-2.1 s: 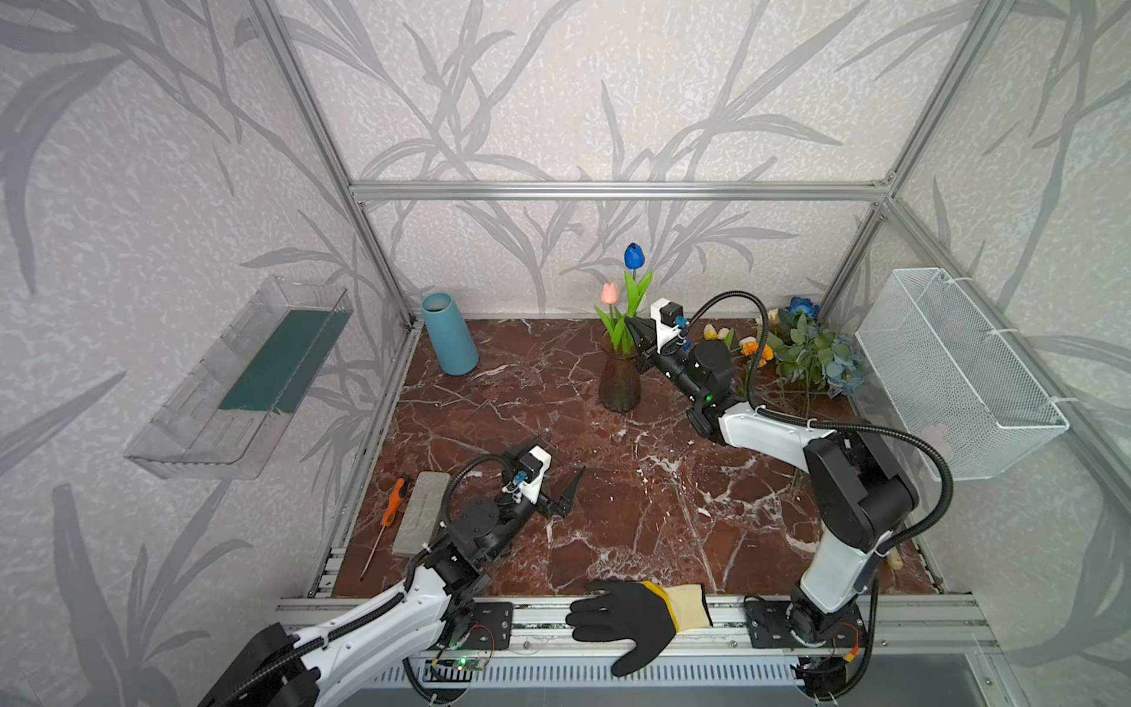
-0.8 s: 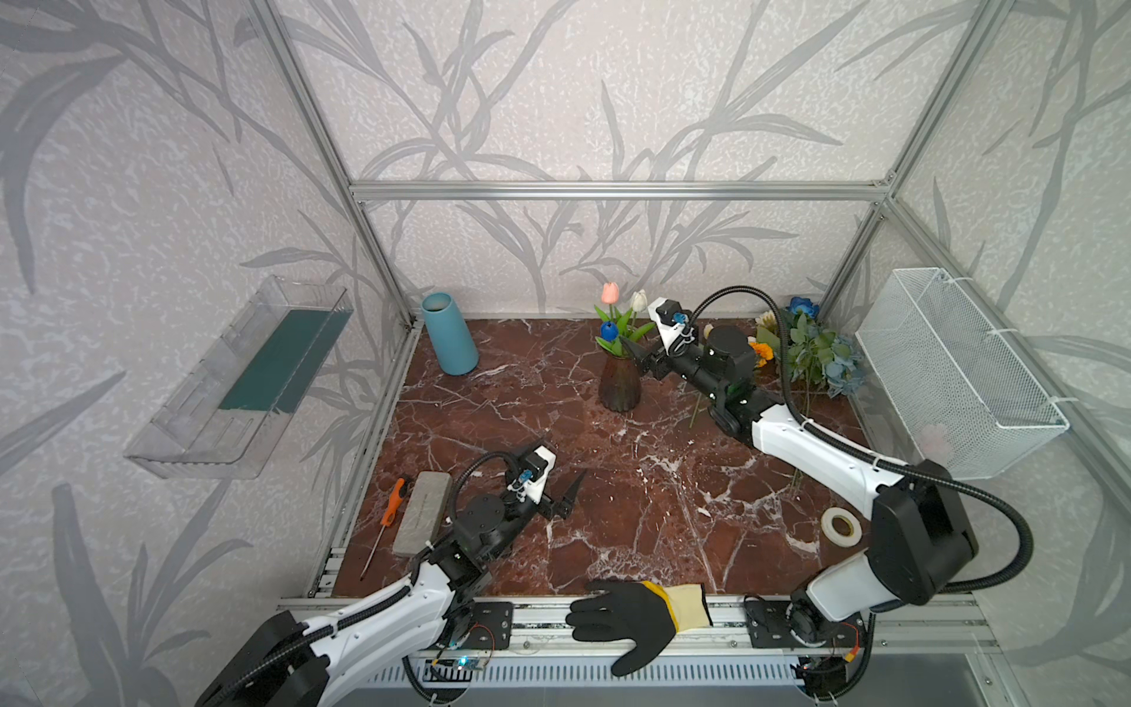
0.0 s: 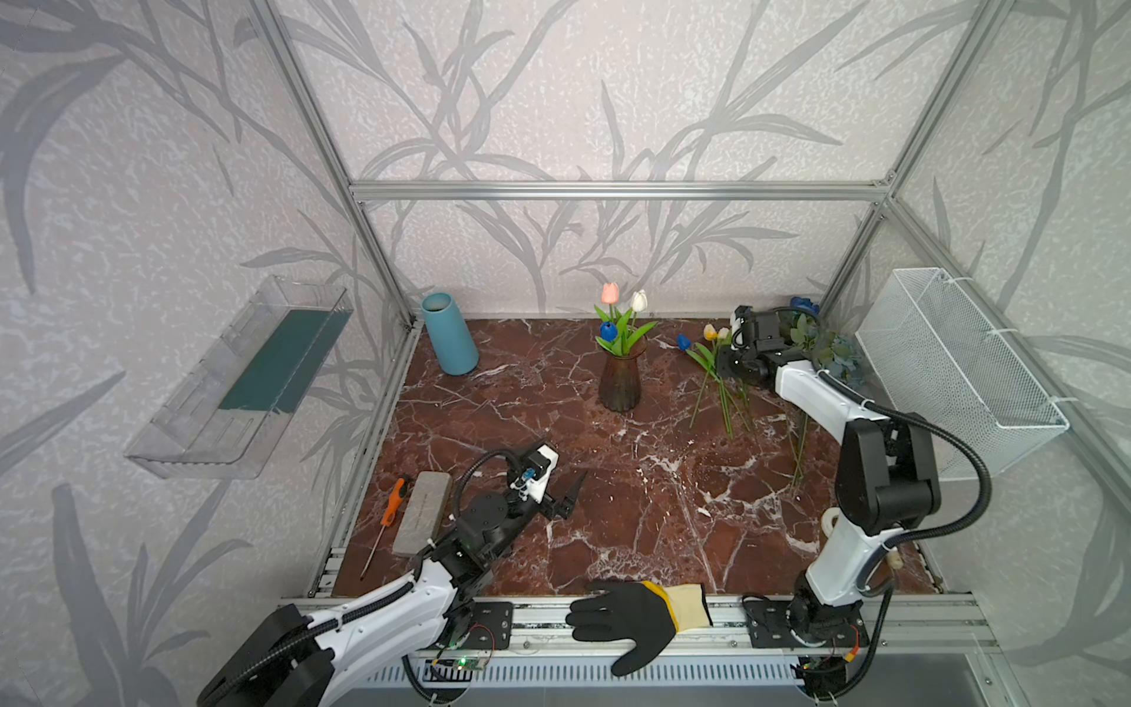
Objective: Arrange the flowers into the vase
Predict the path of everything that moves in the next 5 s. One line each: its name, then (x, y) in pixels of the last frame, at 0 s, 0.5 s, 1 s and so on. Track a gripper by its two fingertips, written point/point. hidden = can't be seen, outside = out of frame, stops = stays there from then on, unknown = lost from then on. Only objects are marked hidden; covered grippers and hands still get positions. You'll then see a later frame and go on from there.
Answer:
yellow tulip: (718, 375) (717, 374) (714, 372) (714, 361) (719, 346) (720, 339) (726, 333) (727, 341) (717, 370) stops
cream tulip: (710, 375) (710, 375) (710, 375) (711, 363) (714, 346) (716, 339) (722, 333) (724, 344) (711, 379) (704, 384) (700, 387)
right gripper: (716, 368)/(728, 366) (703, 381)/(719, 381) (702, 387)/(715, 387) (704, 379)/(713, 379) (712, 364)/(718, 362) (714, 353)/(719, 350) (716, 343)/(720, 339) (719, 356)/(723, 353) (715, 387)/(723, 387) (710, 388)/(723, 388) (706, 392)/(722, 392)

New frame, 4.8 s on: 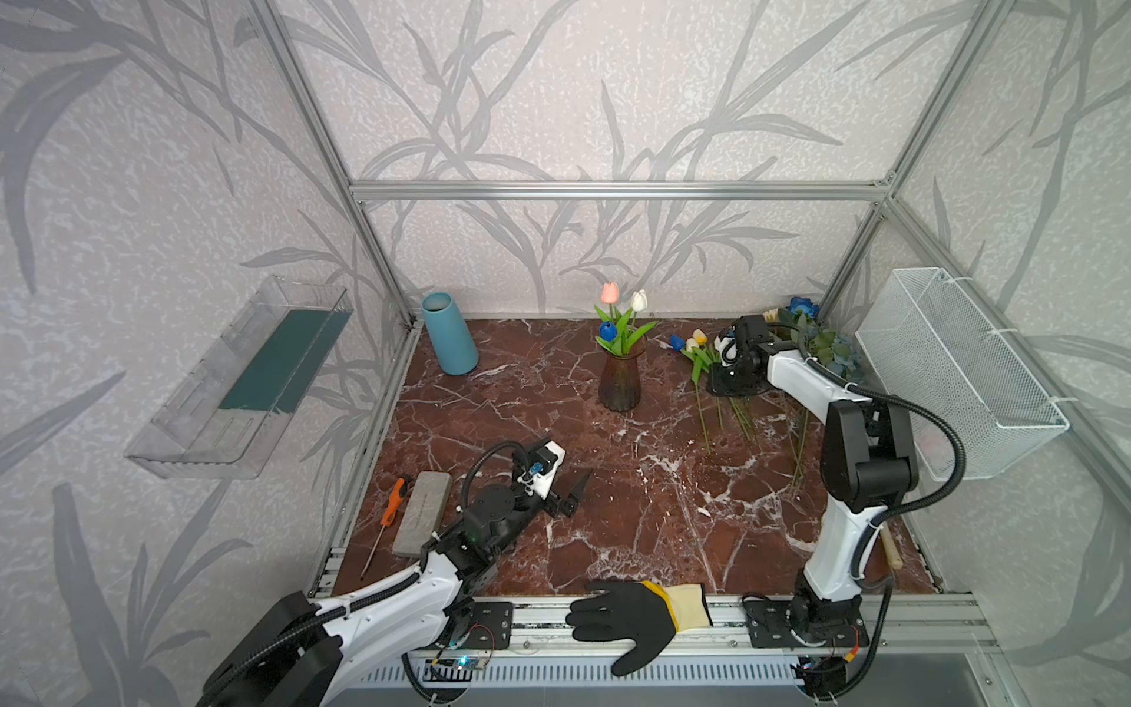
cream tulip: (700, 387) (700, 387) (700, 387) (699, 387) (700, 364) (703, 317) (688, 280) (661, 272) (652, 285) (636, 317) (625, 345)
right gripper: (707, 389)/(723, 389) (705, 396)/(721, 396) (692, 393)/(707, 393) (692, 391)/(702, 391) (697, 369)/(703, 368) (697, 329)/(701, 326) (677, 298)/(680, 295) (650, 289)/(653, 286) (643, 298)/(647, 295) (631, 325)/(636, 321) (627, 349)/(634, 341)

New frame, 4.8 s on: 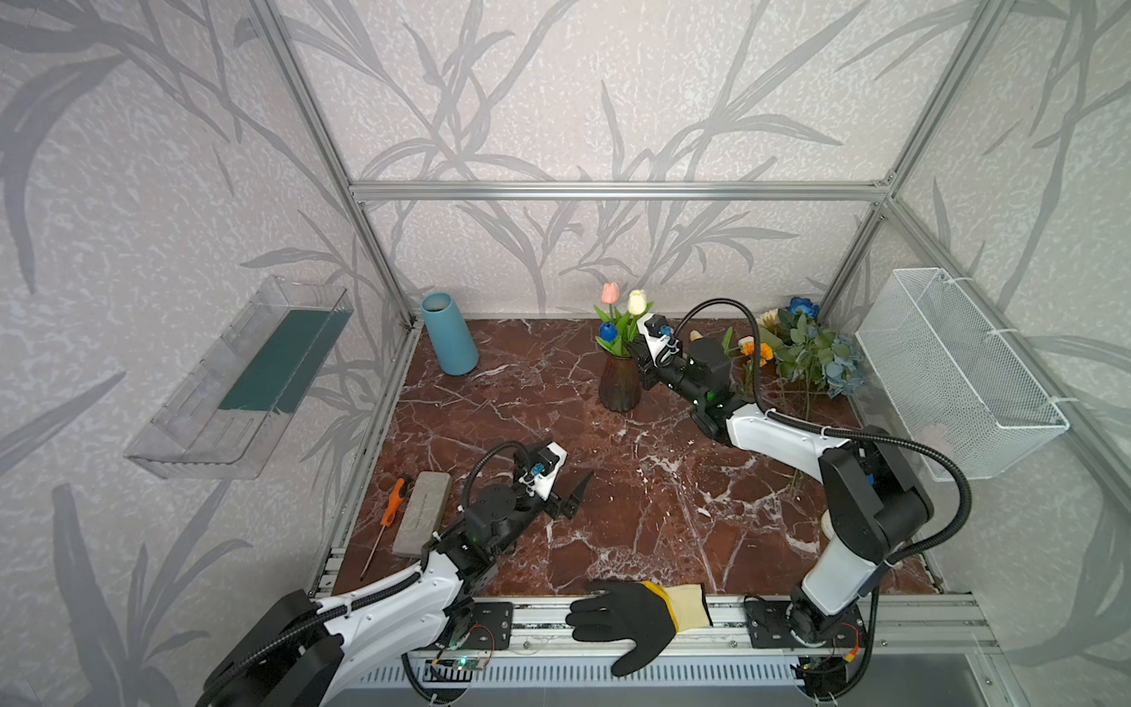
right gripper: (626, 346)/(631, 341) (629, 353)/(640, 340) (651, 352)/(663, 340) (708, 362)/(722, 358) (715, 387)/(729, 387) (712, 390)/(726, 390) (712, 388)/(725, 388) (714, 384)/(725, 384) (715, 384)/(722, 384) (714, 375)/(721, 375) (708, 377)/(720, 377)

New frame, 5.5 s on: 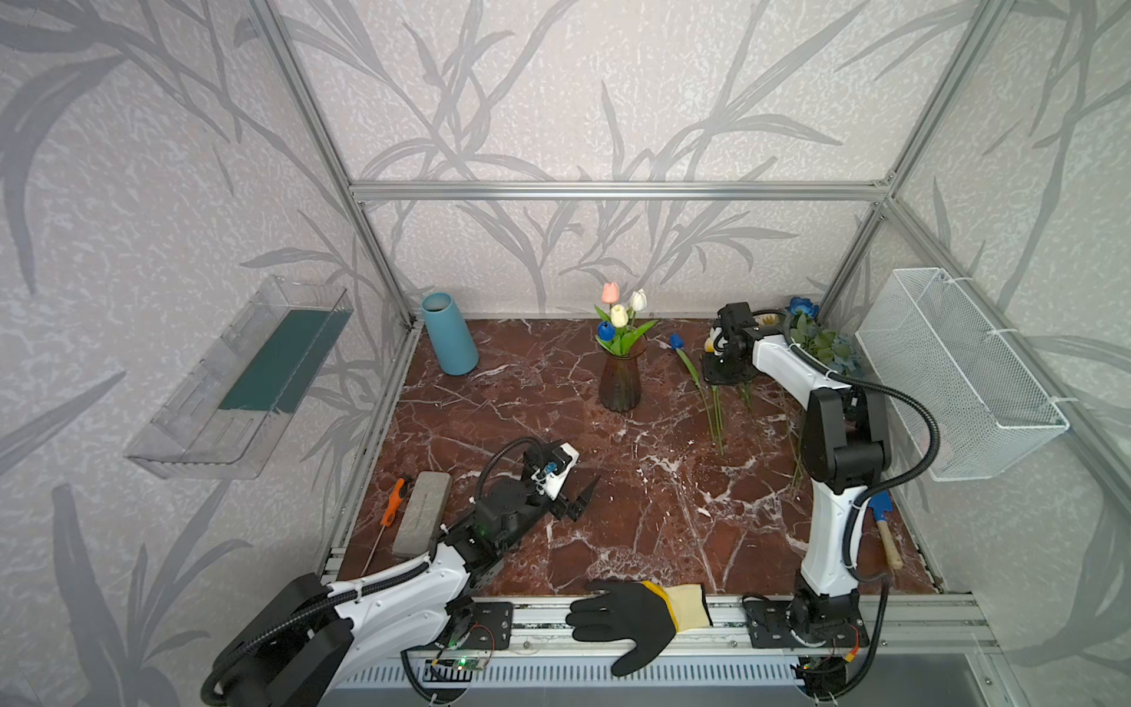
yellow tulip: (716, 385) (716, 385) (714, 385) (718, 375) (686, 299) (670, 258) (656, 267) (638, 292) (642, 315) (633, 318) (627, 338)
right gripper: (703, 380)/(719, 380) (703, 391)/(718, 391) (707, 389)/(716, 389) (712, 385)/(718, 385) (677, 316)/(680, 313) (657, 276)/(661, 272) (647, 281)/(650, 277) (634, 306)/(638, 302) (633, 327)/(638, 323) (633, 341)/(646, 328) (642, 346)/(656, 334)

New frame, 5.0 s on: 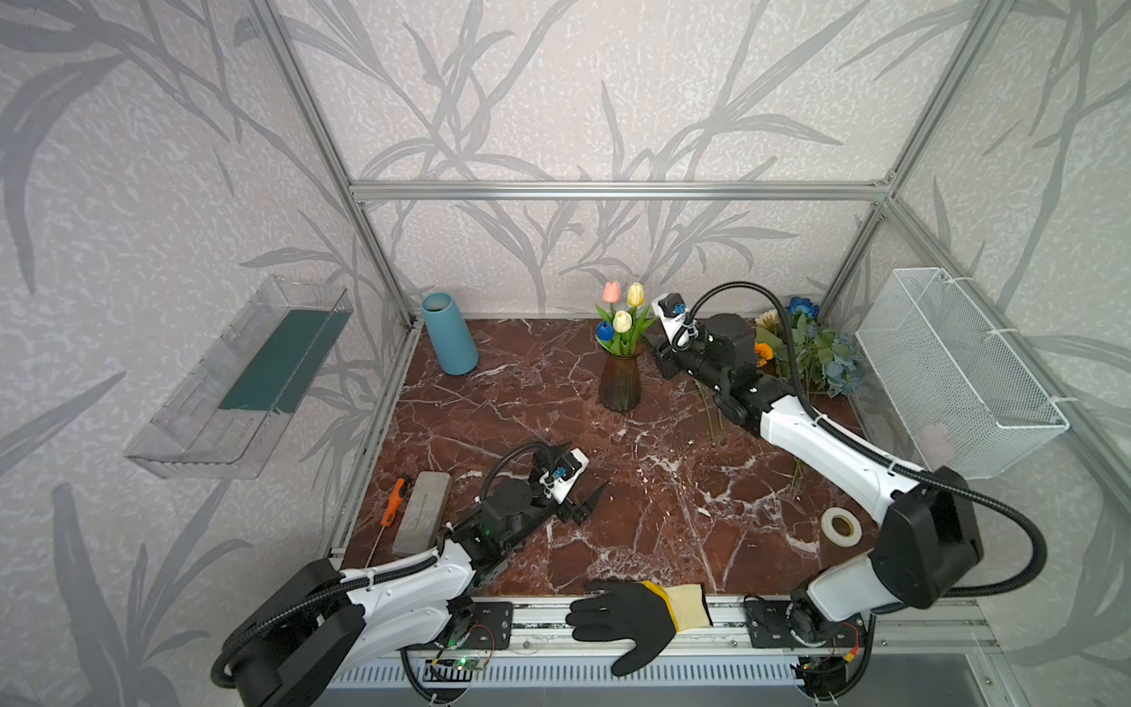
blue tulip: (696, 380) (696, 380) (696, 380) (696, 380) (696, 380) (698, 376) (698, 321) (662, 286) (649, 277) (636, 293) (633, 306)
right gripper: (642, 346)/(656, 334) (702, 346)/(716, 341) (691, 384)/(707, 382) (691, 389)/(705, 389) (696, 391)/(703, 391) (700, 396)/(705, 396) (697, 346)/(702, 344) (657, 311)/(660, 308) (645, 295)/(649, 292) (638, 309)/(642, 306) (634, 323)/(638, 320)

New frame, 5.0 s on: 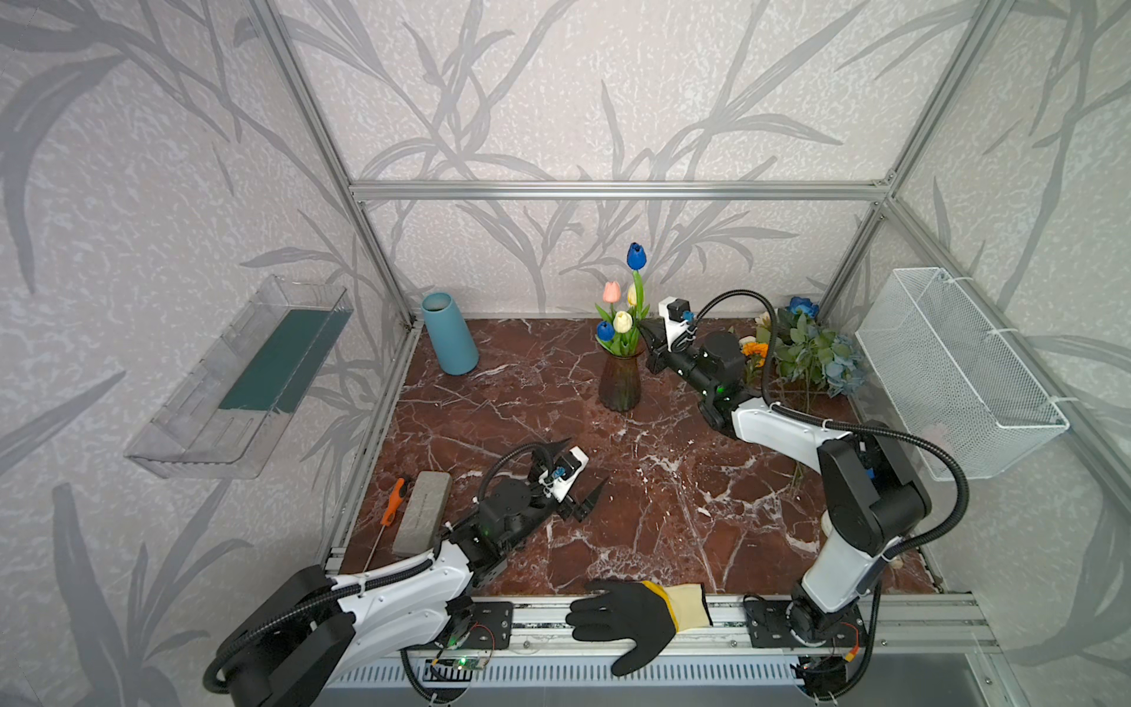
blue tulip: (633, 306) (633, 332) (638, 346) stops
cream tulip: (723, 375) (723, 375) (723, 375) (723, 375) (723, 375) (723, 375) (723, 375) (726, 382) (709, 297) (688, 269) (672, 272)
left gripper: (573, 438)/(608, 475) (573, 440)/(610, 477) (573, 442)/(610, 481) (569, 437)/(611, 472) (597, 396)/(629, 412) (601, 396)/(631, 408) (592, 399)/(622, 412) (585, 399)/(610, 407) (576, 396)/(592, 389) stops
right gripper: (634, 323)/(638, 320) (633, 339)/(642, 332) (642, 348)/(654, 338) (698, 329)/(710, 338) (712, 375)/(726, 375) (709, 373)/(725, 373) (710, 376)/(723, 376) (716, 392)/(721, 392) (693, 318)/(696, 315) (668, 290)/(671, 287) (654, 290)/(657, 286)

